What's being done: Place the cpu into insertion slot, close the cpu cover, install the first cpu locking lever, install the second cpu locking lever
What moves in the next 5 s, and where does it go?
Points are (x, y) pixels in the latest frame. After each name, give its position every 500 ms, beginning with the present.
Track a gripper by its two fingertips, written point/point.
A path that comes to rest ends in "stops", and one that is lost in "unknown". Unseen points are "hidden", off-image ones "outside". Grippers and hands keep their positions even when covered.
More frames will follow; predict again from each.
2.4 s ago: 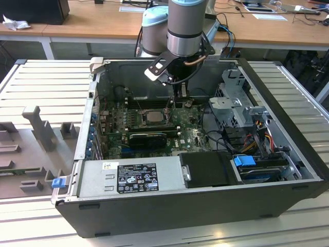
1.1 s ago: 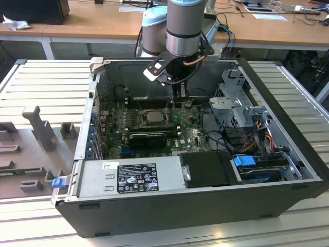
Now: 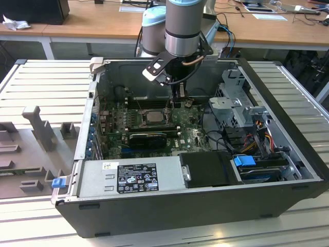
metal CPU socket cover: (169, 108) (168, 107) (167, 107) (165, 107) (161, 111) (157, 115) stops
gripper: (176, 108)/(176, 107) (175, 108)/(175, 108) (174, 108)/(174, 108) (173, 108)/(173, 108) (170, 108)/(170, 108) (167, 108)/(167, 108) (161, 110)/(161, 110) (155, 111)/(155, 110) (153, 111)/(153, 110) (153, 108)/(153, 108) (153, 103)/(153, 102)

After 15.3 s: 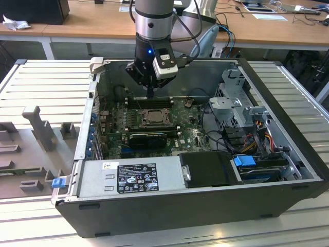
gripper: (150, 97)/(150, 97) (150, 97)/(150, 97) (150, 97)/(150, 97) (150, 97)/(149, 97) (149, 97)/(149, 97) (149, 98)/(149, 98) (146, 98)/(146, 98) (141, 98)/(140, 98) (139, 100)/(139, 100) (132, 101)/(132, 101) (130, 100)/(130, 100)

